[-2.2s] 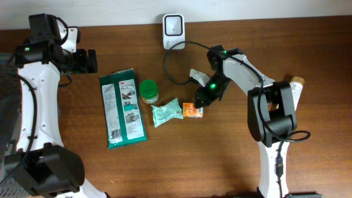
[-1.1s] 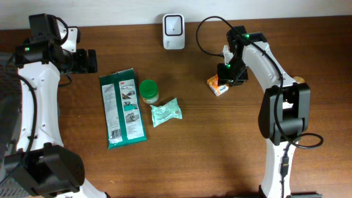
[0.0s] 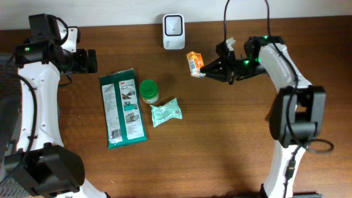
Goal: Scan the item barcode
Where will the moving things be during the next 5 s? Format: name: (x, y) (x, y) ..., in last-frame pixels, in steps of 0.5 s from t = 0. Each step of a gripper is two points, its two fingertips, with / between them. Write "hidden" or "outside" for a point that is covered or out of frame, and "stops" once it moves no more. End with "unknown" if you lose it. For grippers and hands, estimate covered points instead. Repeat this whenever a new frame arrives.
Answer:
small orange packet: (196, 64) (184, 56) (186, 11) hidden (219, 50) (267, 89) (268, 93) hidden hidden (268, 93) (268, 93)
mint green wipes packet: (167, 113) (167, 113) (167, 113) (167, 113) (167, 113) (167, 113) (172, 112) (184, 111) (199, 108) (200, 103) (195, 95)
robot's right gripper: (202, 71)/(202, 71) (196, 68)/(196, 68) (181, 14)/(182, 14) (178, 25)/(178, 25) (246, 54)/(246, 54) (258, 80)/(278, 89) (160, 107)/(160, 107) (183, 84)/(183, 84) (205, 109)/(206, 109) (205, 95)/(216, 91) (200, 93)/(200, 93)

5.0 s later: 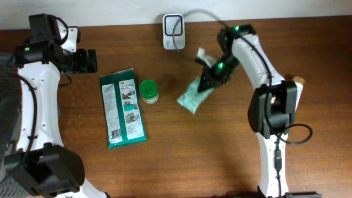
mint green wipes packet: (195, 95) hidden hidden hidden (195, 30) (244, 75) (273, 93) stops
jar with green lid: (149, 91) (149, 91) (149, 91) (149, 91) (149, 91) (149, 91) (149, 91) (149, 91) (163, 90) (182, 95) (181, 104)
robot's right gripper: (200, 93)/(200, 93) (194, 31)/(195, 31) (182, 2)/(183, 2) (181, 7)/(181, 7) outside (266, 79)/(266, 79) (238, 62)/(262, 66) (132, 84)/(153, 76) (147, 91)/(160, 86) (177, 96)/(179, 82) (175, 102)/(174, 79)

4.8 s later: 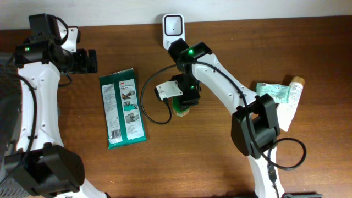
jar with green lid: (181, 105) (182, 104) (183, 103) (186, 102) (141, 76) (195, 29) (176, 27) (184, 8) hidden (254, 68) (261, 69)
robot's right gripper: (181, 110)/(175, 95) (166, 93)/(187, 82) (173, 104)/(193, 97) (179, 105)/(191, 100) (139, 80)/(144, 70) (195, 31)/(195, 24) (168, 33)/(177, 22) (183, 12)/(184, 1) (177, 25)/(179, 14) (239, 69)/(246, 61) (251, 75)/(268, 62)

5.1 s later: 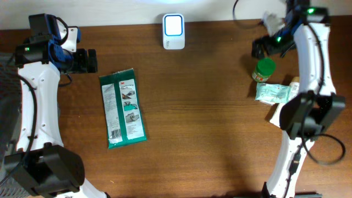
large green and white 3M pouch: (123, 108) (123, 108) (123, 108) (123, 108) (131, 108) (145, 109) (145, 109) (147, 109) (145, 107) (166, 67) (185, 26)
robot's left gripper: (68, 64)/(97, 62) (68, 64)/(97, 62) (68, 64)/(97, 62) (96, 72)/(97, 72) (123, 108)/(123, 108) (148, 102)/(148, 102) (114, 95)/(114, 95) (134, 110)/(134, 110) (135, 111)/(135, 111) (135, 112)/(140, 111) (134, 111)/(141, 109)
robot's right gripper: (252, 54)/(275, 47) (166, 84)/(185, 81) (135, 115)/(149, 113) (141, 112)/(155, 111) (171, 90)/(184, 91) (173, 94)/(187, 96) (152, 120)/(164, 121) (152, 123)/(163, 124) (149, 114)/(155, 114) (167, 93)/(167, 93) (194, 34)/(194, 34)

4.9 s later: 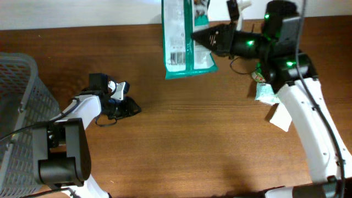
large green and white 3M pouch: (188, 28) (176, 22) (165, 17) (157, 15) (176, 11) (259, 26) (284, 83) (288, 81) stops
robot's left gripper: (134, 112)/(141, 110) (127, 104)/(145, 101) (125, 103)/(144, 100) (125, 103)/(144, 100) (125, 103)/(144, 100) (125, 103)/(144, 100) (124, 103)/(144, 99) (124, 103)/(144, 99) (124, 103)/(144, 99) (124, 103)/(144, 99) (121, 104)/(142, 101)
robot's right gripper: (194, 37)/(194, 37) (180, 14)/(180, 14) (167, 6)/(167, 6) (169, 18)/(169, 18) (166, 18)/(166, 18) outside (283, 76)/(303, 90) (295, 73)/(335, 78) (269, 87)/(301, 88) (244, 120)/(271, 117) (244, 120)/(271, 117)

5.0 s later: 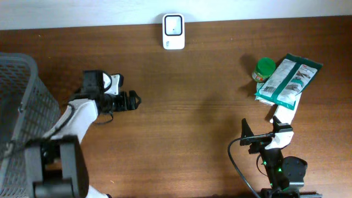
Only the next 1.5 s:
robot's left gripper: (121, 104)/(142, 101) (93, 101)/(125, 110) (91, 123)/(122, 127) (91, 123)/(122, 127)

